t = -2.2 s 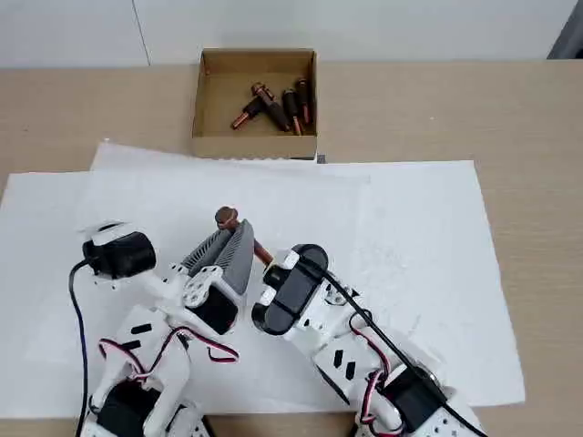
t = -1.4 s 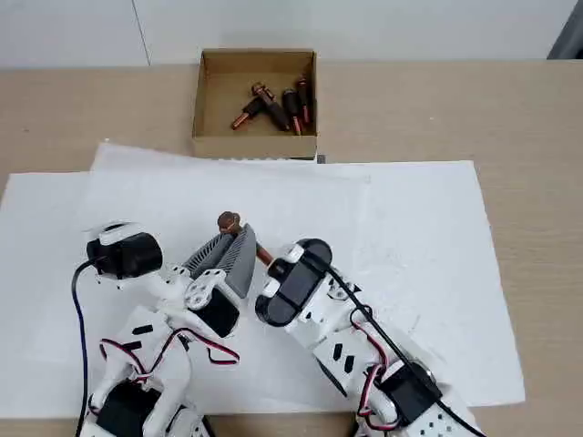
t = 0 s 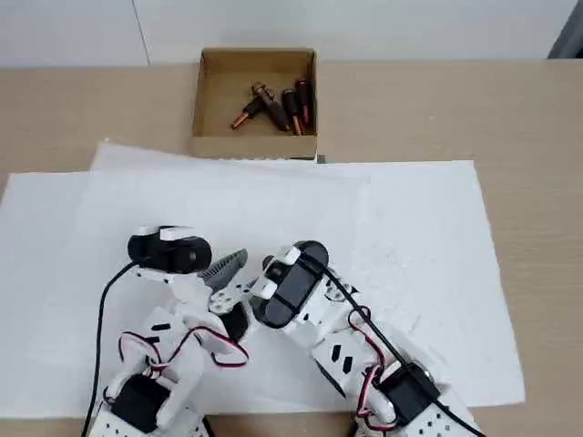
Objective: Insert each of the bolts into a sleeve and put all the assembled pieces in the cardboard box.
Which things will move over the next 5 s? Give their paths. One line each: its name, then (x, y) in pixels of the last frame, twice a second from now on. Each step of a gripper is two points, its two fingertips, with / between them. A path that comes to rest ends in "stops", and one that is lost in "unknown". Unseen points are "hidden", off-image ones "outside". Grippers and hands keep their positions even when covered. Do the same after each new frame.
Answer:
copper bolt: (285, 280) hidden hidden hidden hidden (341, 117) hidden hidden hidden (258, 132) hidden
left gripper: (240, 254)/(246, 251) (212, 246)/(218, 244) (183, 238)/(190, 237) (172, 235)/(180, 235) (181, 239)/(189, 239) (153, 234)/(161, 234) (144, 233)/(152, 233) (166, 237)/(174, 237) (183, 239)/(191, 239) stops
right gripper: (277, 280)/(289, 269) (285, 278)/(297, 268) (292, 276)/(305, 267) (318, 258)/(332, 250) (335, 216)/(349, 210) (337, 140)/(347, 129) (302, 105)/(311, 94) (278, 110)/(287, 99) (264, 118)/(279, 103) (267, 113)/(287, 95) (291, 98)/(308, 85)

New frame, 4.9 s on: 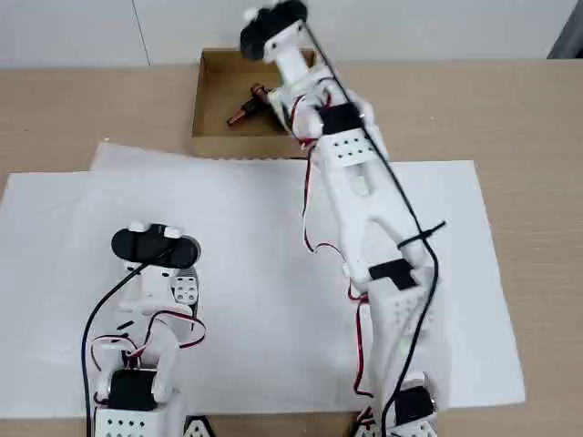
right gripper: (280, 102)/(296, 88) (337, 80)/(356, 73) (441, 107)/(462, 103) (443, 192)/(460, 189) (406, 256)/(418, 253) (379, 258)/(388, 257) stops

